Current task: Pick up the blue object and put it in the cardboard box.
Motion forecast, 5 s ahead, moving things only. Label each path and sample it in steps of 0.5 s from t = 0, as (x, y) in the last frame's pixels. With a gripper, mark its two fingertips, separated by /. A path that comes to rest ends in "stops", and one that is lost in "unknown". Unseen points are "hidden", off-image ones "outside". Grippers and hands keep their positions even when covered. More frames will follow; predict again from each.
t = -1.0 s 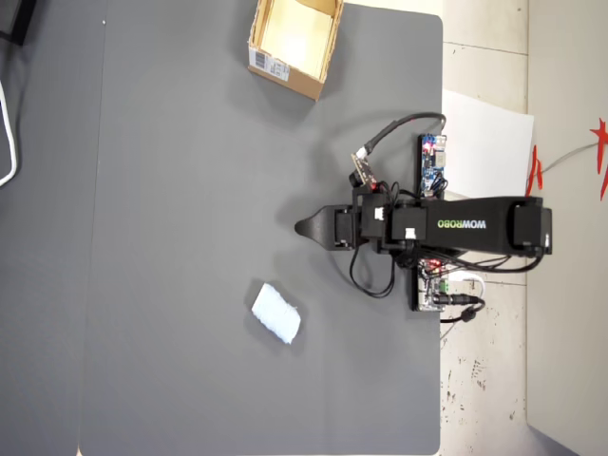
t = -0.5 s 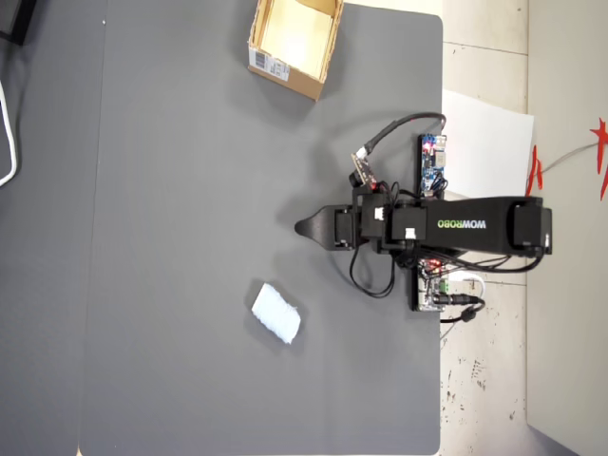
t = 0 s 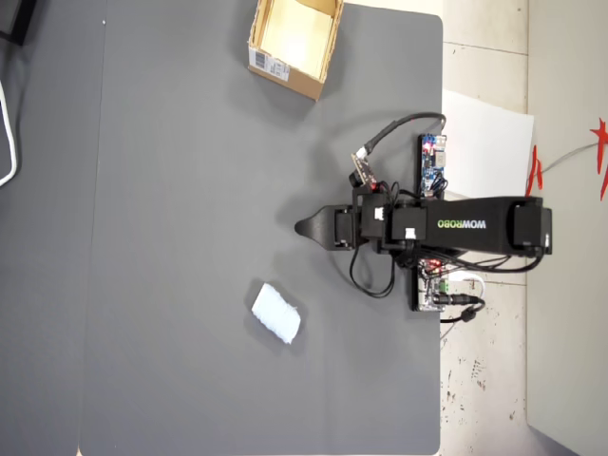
light blue sponge: (276, 313) (276, 313) (276, 313) (276, 313) (276, 313) (276, 313) (276, 313) (276, 313) (276, 313) (276, 307) (274, 295)
black robot gripper: (295, 228)/(299, 228) (295, 228)/(299, 228) (295, 228)/(299, 228) (295, 228)/(299, 228) (295, 234)/(300, 234) (299, 265)/(303, 264) (300, 294)/(305, 290) (289, 314)/(299, 297) (277, 334)/(293, 303) (269, 334)/(288, 303) (266, 315)/(285, 296)

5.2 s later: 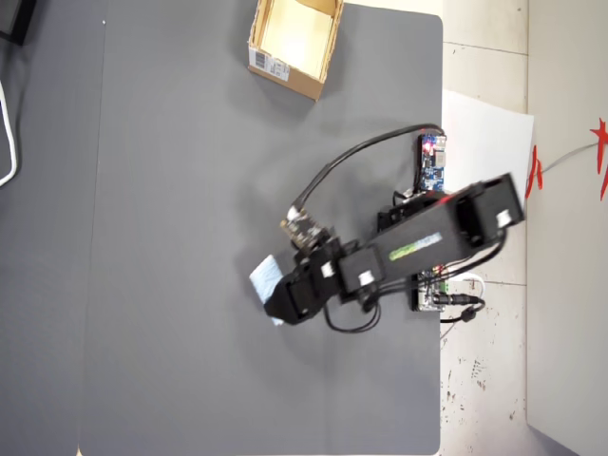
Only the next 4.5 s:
light blue sponge: (274, 290) (284, 227) (296, 140) (295, 86) (288, 59) (281, 38) stops
black robot gripper: (265, 307)/(283, 294) (273, 237)/(289, 234) (285, 135)/(297, 145) (287, 67)/(296, 87) (283, 30)/(292, 57) (273, 12)/(281, 40) (249, 81)/(256, 91) (266, 186)/(271, 188) (286, 215)/(291, 216) (294, 223)/(299, 224)

